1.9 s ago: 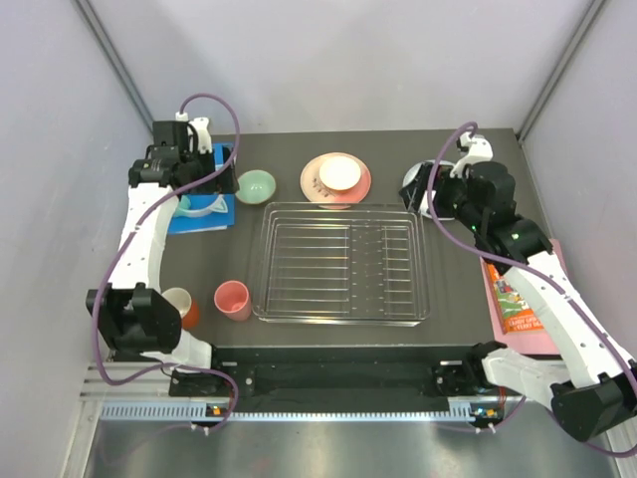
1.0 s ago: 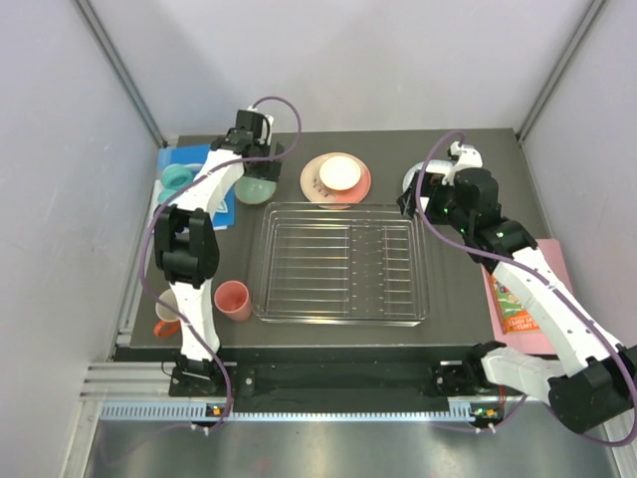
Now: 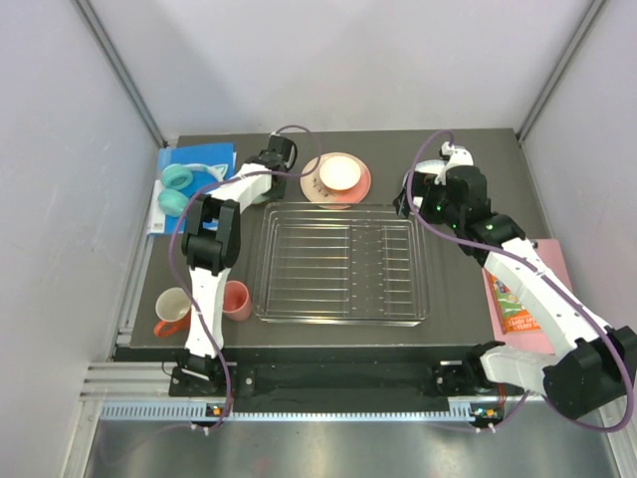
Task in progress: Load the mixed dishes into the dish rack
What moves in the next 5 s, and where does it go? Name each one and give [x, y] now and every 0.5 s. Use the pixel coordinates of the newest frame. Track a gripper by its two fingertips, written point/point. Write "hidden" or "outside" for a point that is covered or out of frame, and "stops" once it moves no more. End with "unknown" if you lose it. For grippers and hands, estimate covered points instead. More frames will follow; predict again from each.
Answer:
green bowl: [255, 186] [251, 166] [281, 140] [378, 207] [403, 217] [410, 228] [407, 233] stops
robot's left gripper: [263, 193]/[273, 195] [264, 180]/[267, 181] [304, 134]/[307, 134] [396, 201]/[398, 200] [419, 204]/[421, 203] [423, 219]/[425, 218] [415, 229]/[431, 219] [402, 212]/[425, 199] [352, 127]/[381, 139] [341, 156]/[364, 154] [374, 179]/[395, 207]
robot's right gripper: [395, 202]/[429, 205] [395, 202]/[429, 204] [426, 193]/[463, 200] [466, 198]/[501, 212] [460, 200]/[495, 213] [455, 202]/[491, 215] [453, 205]/[489, 217] [450, 208]/[486, 220] [443, 208]/[478, 219] [439, 209]/[473, 220] [438, 214]/[472, 225]

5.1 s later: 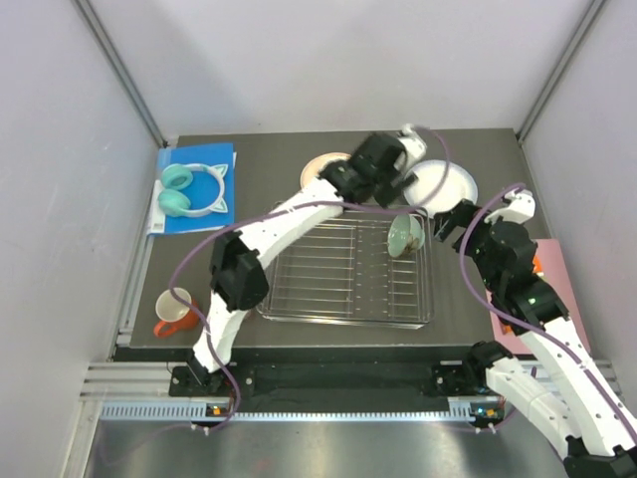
orange bowl with white inside: [339, 174] [339, 174] [339, 174] [339, 174] [336, 174] [334, 172] [345, 189] [366, 225] [401, 280] [416, 291] [410, 291]
robot's left gripper: [361, 164]/[386, 189] [330, 146]/[362, 157] [338, 167]/[366, 179] [332, 177]/[356, 189] [339, 178]/[347, 182] [342, 180]/[342, 180] [353, 142]/[353, 142] [375, 224]/[375, 224] [417, 271]/[417, 271] [434, 282]/[434, 282] [418, 281]/[418, 281]
robot's right gripper: [438, 214]/[472, 225] [440, 213]/[473, 224] [437, 219]/[470, 230] [435, 220]/[467, 231] [435, 220]/[467, 231] [436, 219]/[468, 230] [450, 208]/[484, 218] [464, 213]/[500, 224] [468, 218]/[502, 231] [470, 224]/[505, 238] [472, 230]/[507, 243]

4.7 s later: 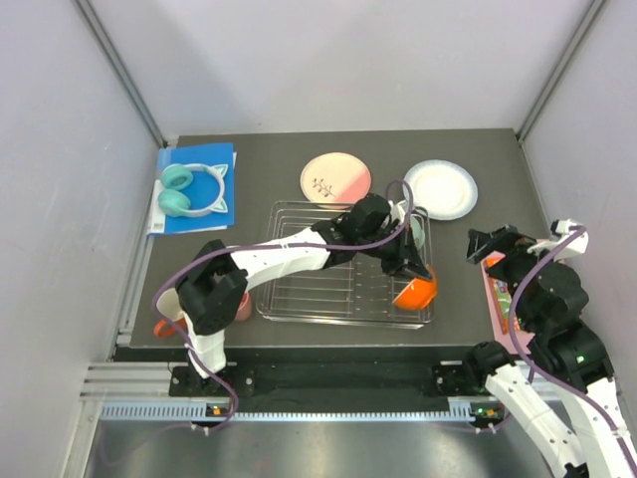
robot's left gripper: [431, 278]/[431, 278] [408, 281]/[427, 271] [402, 259]/[422, 248] [317, 191]/[331, 175] [290, 188]/[307, 174] [290, 193]/[306, 179] [291, 193]/[307, 178] [290, 163]/[308, 150] [289, 172]/[310, 161] [281, 175]/[303, 165] [278, 182]/[301, 172]
robot's right gripper: [473, 228]/[508, 241] [472, 230]/[507, 243] [459, 230]/[494, 241] [385, 266]/[421, 263] [380, 290]/[412, 287] [385, 301]/[414, 297] [388, 285]/[422, 281] [465, 212]/[500, 230] [458, 201]/[483, 222] [443, 205]/[462, 226] [444, 198]/[452, 212]

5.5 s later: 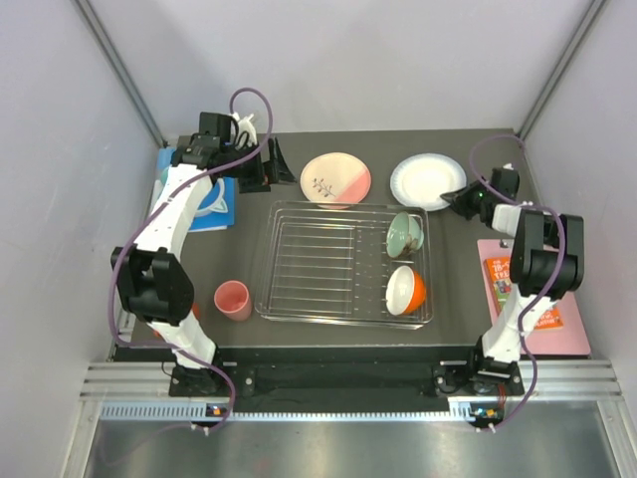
white plate: [428, 182] [436, 188] [441, 176] [431, 158] [396, 143] [371, 194] [364, 201] [357, 207] [355, 210] [356, 214] [359, 224]
robot's left gripper: [271, 188]/[296, 181] [256, 197]/[284, 193] [247, 210]/[275, 211] [240, 229]/[269, 232] [244, 238]/[270, 239] [248, 233]/[272, 234] [251, 233]/[274, 233] stops
robot's right gripper: [445, 200]/[445, 201] [455, 200]/[456, 200] [462, 182]/[463, 182] [454, 157]/[456, 157] [427, 148]/[428, 147] [394, 194]/[395, 193] [386, 199]/[386, 198] [374, 198]/[374, 197] [369, 202]/[369, 201] [370, 207]/[372, 201] [374, 230]/[393, 197]

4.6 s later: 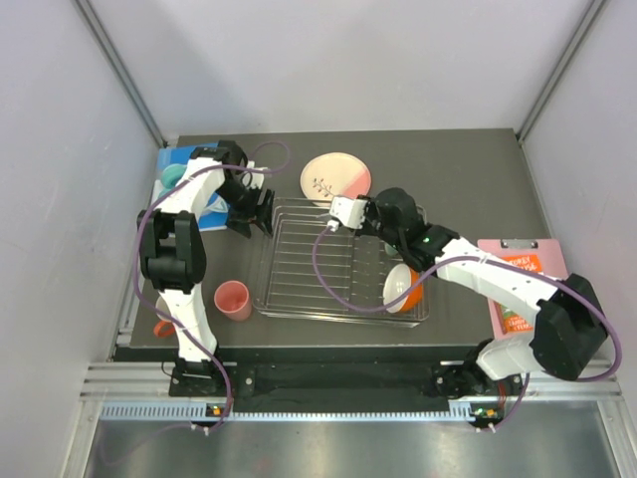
white plate: [356, 214] [360, 225] stops
robot's left gripper: [251, 236]/[272, 236] [252, 236]/[271, 236] [253, 236]/[272, 236] [254, 237]/[272, 236] [271, 216]/[287, 215] [329, 237]/[344, 245] [330, 243]/[345, 255] [321, 221]/[334, 242] [323, 211]/[337, 232] [320, 226]/[331, 250] [332, 230]/[344, 253]
robot's right gripper: [370, 210]/[374, 200] [376, 231]/[396, 198] [389, 236]/[417, 206] [407, 196]/[443, 189] [404, 212]/[438, 205] [407, 214]/[429, 211] [408, 215]/[426, 212] stops

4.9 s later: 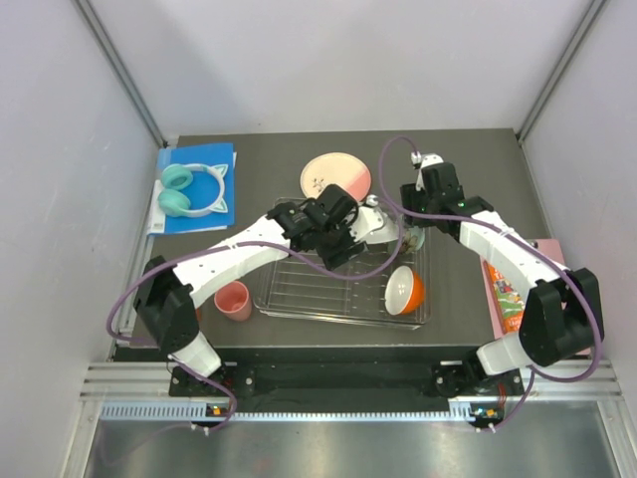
green bowl: [406, 234] [408, 233] [409, 225] [410, 216] [411, 211] [411, 211] [411, 211] [412, 212] [412, 213] [415, 214] [419, 213]
orange bowl with white inside: [404, 291] [405, 290] [404, 277] [408, 268] [410, 263] [410, 263] [410, 263] [411, 263] [411, 263] [413, 261] [416, 259]
white plate: [364, 227] [365, 219] [365, 204] [366, 198] [366, 195] [366, 195] [366, 195] [366, 195] [366, 195] [373, 195] [383, 198]
wire dish rack: [346, 263] [347, 261] [348, 248] [352, 241] [354, 237] [354, 237] [355, 237] [355, 237] [356, 237] [359, 236] [362, 234]
robot's left gripper: [330, 237]/[342, 260] [335, 219]/[349, 241] [331, 207]/[347, 225] [324, 204]/[341, 218] [325, 204]/[342, 219] [325, 205]/[342, 219] [325, 205]/[342, 219] [326, 205]/[343, 219] [326, 206]/[343, 219] [338, 202]/[354, 217] [342, 209]/[358, 223]
robot's right gripper: [406, 218]/[426, 215] [408, 223]/[428, 221] [411, 226]/[429, 224] [408, 239]/[425, 237] [407, 211]/[423, 209] [415, 203]/[424, 202] [415, 205]/[419, 204] [414, 214]/[415, 214] [399, 235]/[399, 235] [402, 226]/[421, 224] [422, 179]/[447, 180]

